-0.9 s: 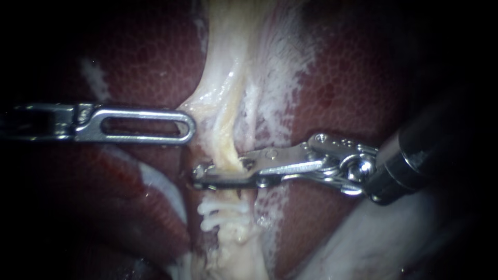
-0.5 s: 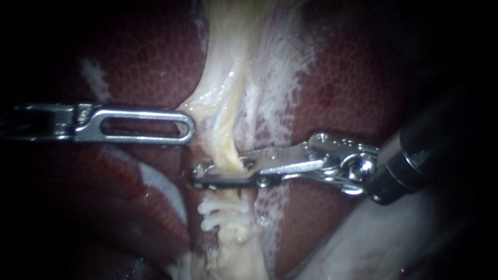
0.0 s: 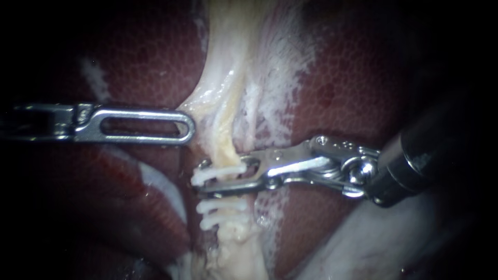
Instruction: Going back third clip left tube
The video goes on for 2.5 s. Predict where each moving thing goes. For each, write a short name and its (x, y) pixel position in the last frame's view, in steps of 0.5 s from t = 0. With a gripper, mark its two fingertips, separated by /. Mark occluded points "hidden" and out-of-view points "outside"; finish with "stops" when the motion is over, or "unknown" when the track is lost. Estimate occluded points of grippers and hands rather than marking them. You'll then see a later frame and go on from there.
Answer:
white surgical clip: (217, 173) (216, 173) (217, 173) (217, 173) (224, 172) (229, 170)
pale yellowish tissue tube: (225, 148) (223, 148) (223, 148) (223, 148) (231, 147) (236, 146)
left gripper: (195, 129)/(189, 128) (195, 129)/(189, 128) (195, 129)/(189, 128) (195, 128)/(189, 127) (206, 129)/(201, 128) (214, 130)/(209, 128)
right gripper: (202, 164)/(197, 192) (209, 156)/(205, 200) (243, 149)/(241, 192) (294, 131)/(297, 183) (307, 127)/(311, 180) (310, 126)/(314, 180)

